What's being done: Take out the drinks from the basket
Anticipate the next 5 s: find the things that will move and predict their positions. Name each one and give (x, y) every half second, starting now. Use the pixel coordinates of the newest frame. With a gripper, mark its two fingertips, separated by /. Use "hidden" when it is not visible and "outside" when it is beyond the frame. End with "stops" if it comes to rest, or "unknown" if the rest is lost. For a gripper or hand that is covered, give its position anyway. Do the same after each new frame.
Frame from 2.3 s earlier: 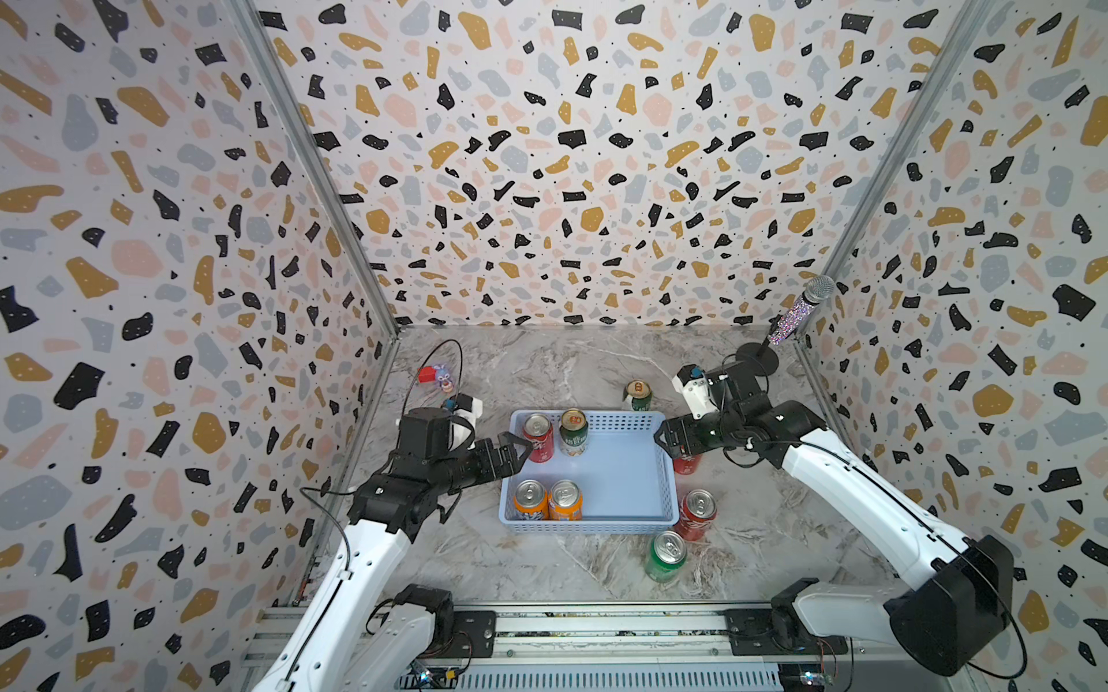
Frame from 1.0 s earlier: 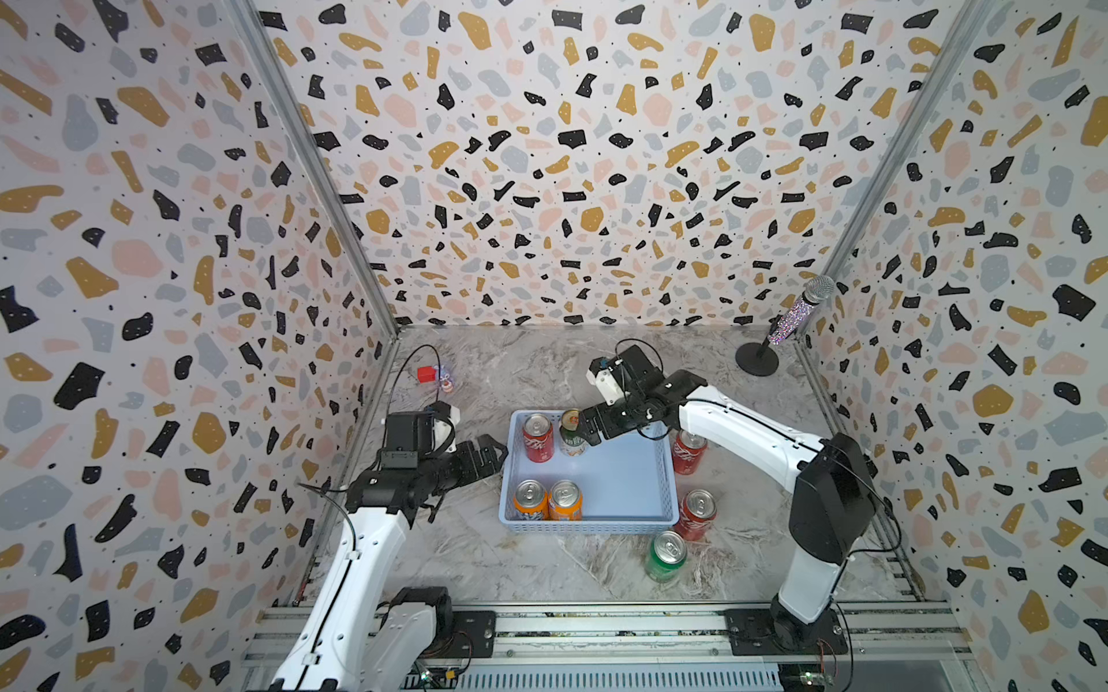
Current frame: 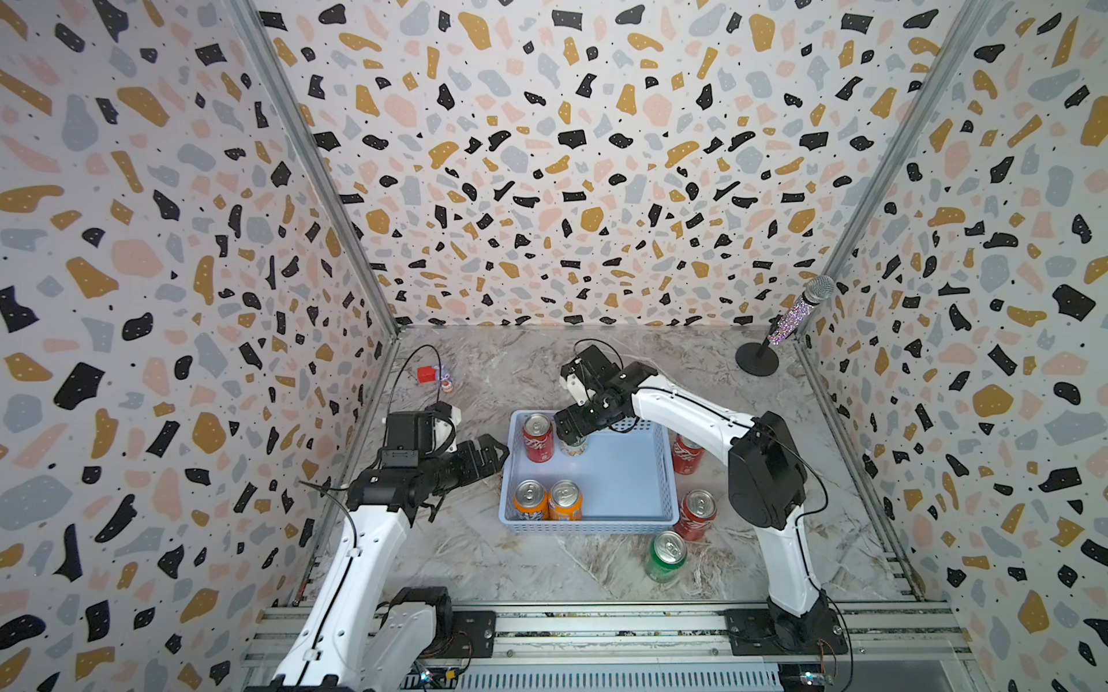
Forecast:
green can with gold top: (573, 434) (574, 434) (579, 437) (585, 417) (591, 388) (595, 388) stops
left gripper: (509, 448)/(499, 467) (509, 448)/(499, 467) (512, 445)/(502, 463) (523, 420)/(510, 438) (536, 389)/(520, 408) (541, 385)/(524, 404) (541, 383)/(524, 403) (540, 383)/(523, 403) (537, 382)/(522, 401) (528, 384)/(513, 403) (506, 400)/(492, 419)
right gripper: (556, 420)/(568, 445) (557, 421)/(569, 446) (563, 425)/(574, 449) (571, 407)/(582, 431) (578, 381)/(589, 403) (580, 381)/(590, 402) (580, 383)/(590, 404) (580, 387)/(590, 408) (580, 388)/(590, 409) (581, 379)/(593, 403) (585, 380)/(596, 403)

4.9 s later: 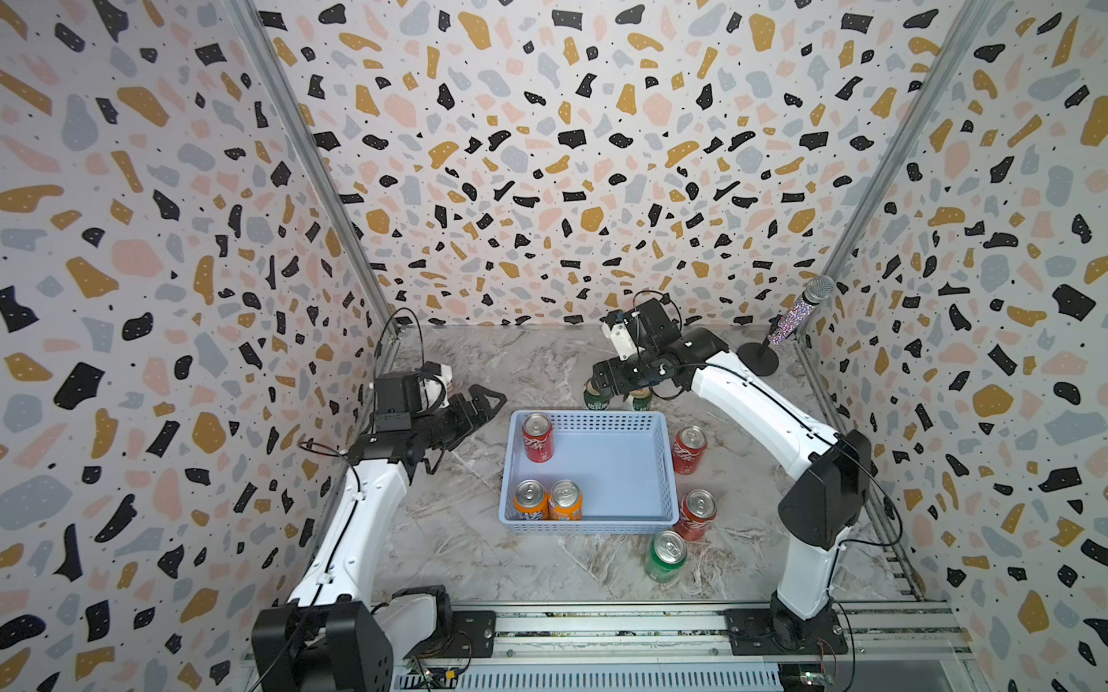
red cola can: (538, 438) (538, 438) (538, 438) (538, 438) (538, 438) (542, 431) (548, 413) (567, 384) (563, 388) (561, 398) (561, 398)
left gripper: (507, 398)/(493, 417) (499, 409)/(485, 428) (488, 410)/(474, 431) (487, 410)/(473, 431) (487, 410)/(473, 431) (492, 410)/(478, 429) (505, 408)/(491, 426) (514, 406)/(500, 423) (515, 405)/(501, 422) (509, 402)/(495, 420) (507, 400)/(493, 417)
right gripper: (592, 374)/(602, 396) (556, 405)/(569, 429) (523, 424)/(538, 446) (518, 424)/(533, 448) (518, 431)/(532, 453) (524, 423)/(537, 446) (530, 409)/(545, 432) (551, 376)/(565, 400) (547, 380)/(559, 402) (544, 394)/(554, 415) (542, 394)/(553, 415)

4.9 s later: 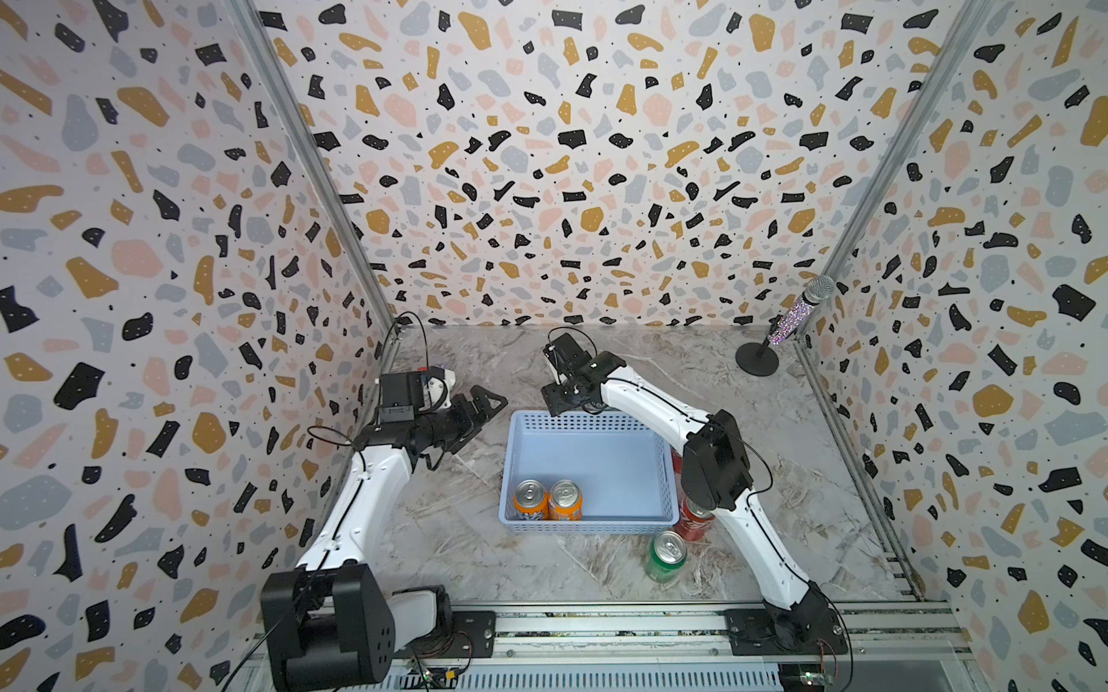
left gripper: (507, 400)/(493, 417) (507, 400)/(492, 417) (507, 401)/(493, 418) (509, 408)/(493, 426) (509, 436)/(495, 453) (508, 438)/(495, 456) stops
right gripper: (544, 394)/(554, 415) (538, 393)/(550, 415) (549, 382)/(563, 406) (569, 437)/(587, 458) (564, 486)/(587, 507) (556, 498)/(579, 520) (552, 506)/(576, 528) (549, 507)/(575, 529) (549, 505)/(575, 528) stops

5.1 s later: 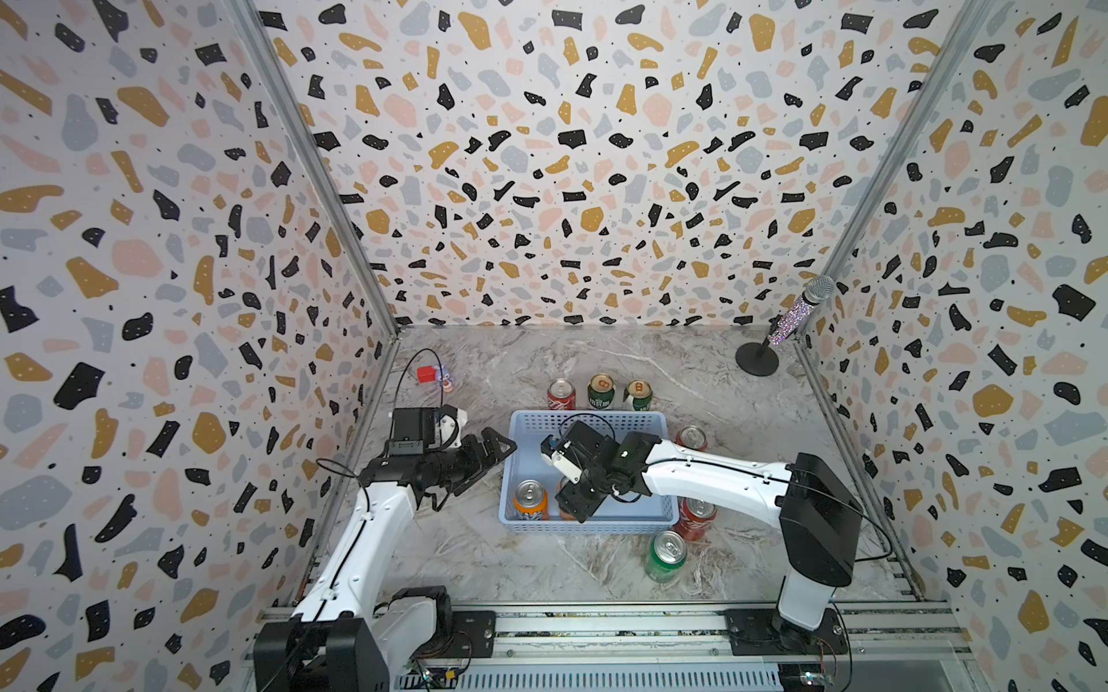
orange soda can: (573, 502) (581, 493) (589, 498) (602, 538) (609, 547) stops
right gripper: (557, 500)/(580, 522) (569, 495)/(592, 516) (584, 506)/(609, 529) (598, 551)/(626, 574) (603, 562)/(631, 586) (599, 561)/(627, 586) (588, 552)/(615, 578) (568, 534)/(594, 562) (527, 523)/(552, 550) (520, 515)/(545, 541) (534, 507)/(560, 531)

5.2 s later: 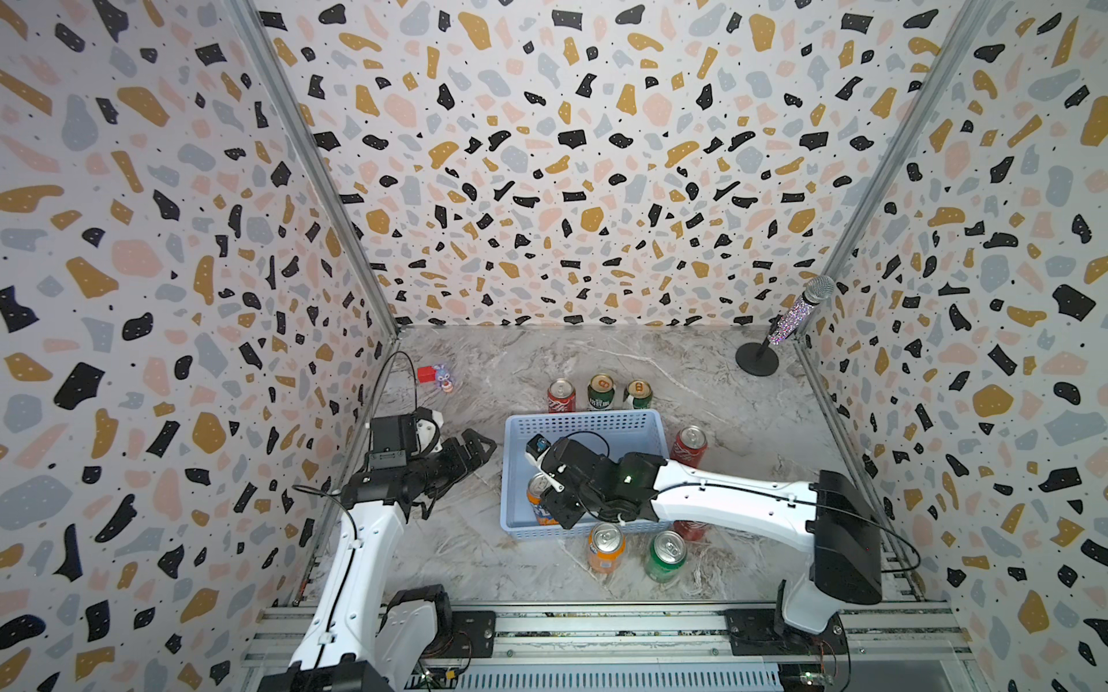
orange soda can: (544, 502) (546, 502) (548, 503) (548, 506) (546, 508) (548, 500) (561, 482) (568, 467) (580, 459) (593, 450) (599, 450)
right gripper: (540, 503)/(566, 528) (550, 496)/(572, 524) (528, 493)/(550, 515) (523, 501)/(546, 520) (522, 507)/(546, 525) (529, 500)/(553, 518) (544, 479)/(567, 498) (544, 468)/(568, 490) (533, 467)/(556, 487) (547, 458)/(571, 475) (561, 446)/(583, 465)

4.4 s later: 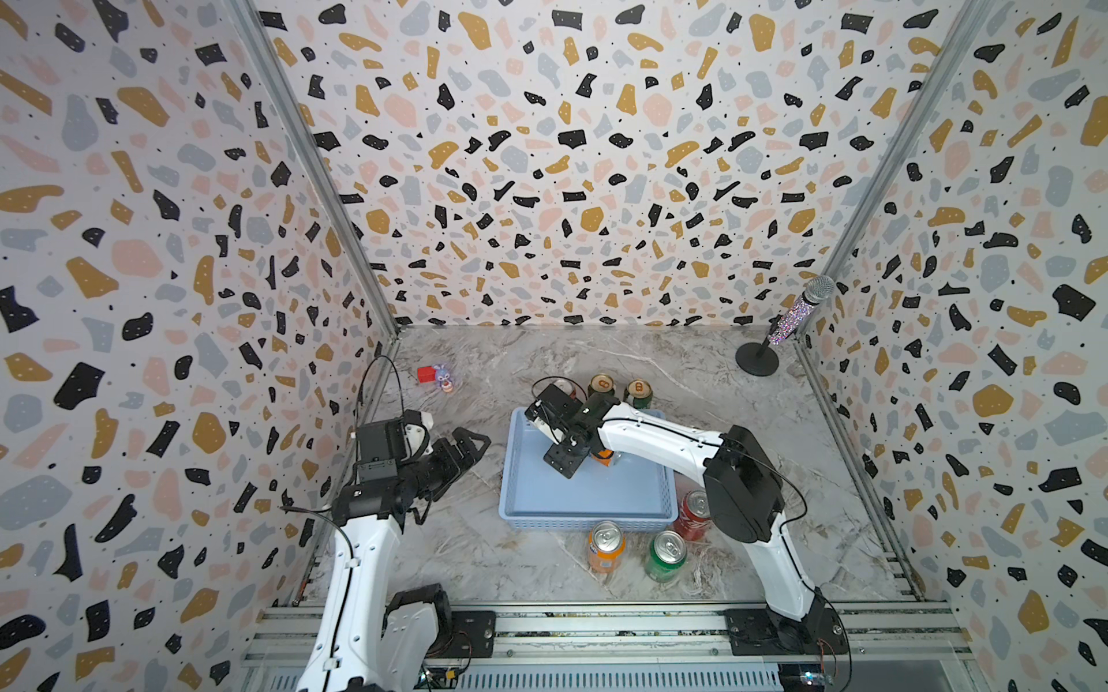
orange soda can: (592, 450) (598, 450) (599, 448) (594, 453) (588, 456) (581, 459) (566, 464) (538, 481) (517, 534) (510, 558) (511, 561)
left gripper: (490, 439)/(478, 458) (490, 439)/(478, 458) (490, 439)/(478, 458) (488, 436)/(478, 457) (488, 435)/(478, 457) (489, 436)/(478, 458) (491, 441)/(479, 464) (487, 441)/(477, 465) (481, 441)/(475, 469) (478, 448)/(473, 481) (478, 455)/(474, 490)
right gripper: (544, 460)/(568, 477) (559, 448)/(582, 467) (561, 446)/(583, 464) (561, 448)/(582, 465) (560, 452)/(582, 469) (558, 456)/(581, 474) (547, 461)/(571, 484) (522, 484)/(552, 513) (503, 544)/(540, 575) (495, 573)/(534, 605) (495, 576)/(533, 611)

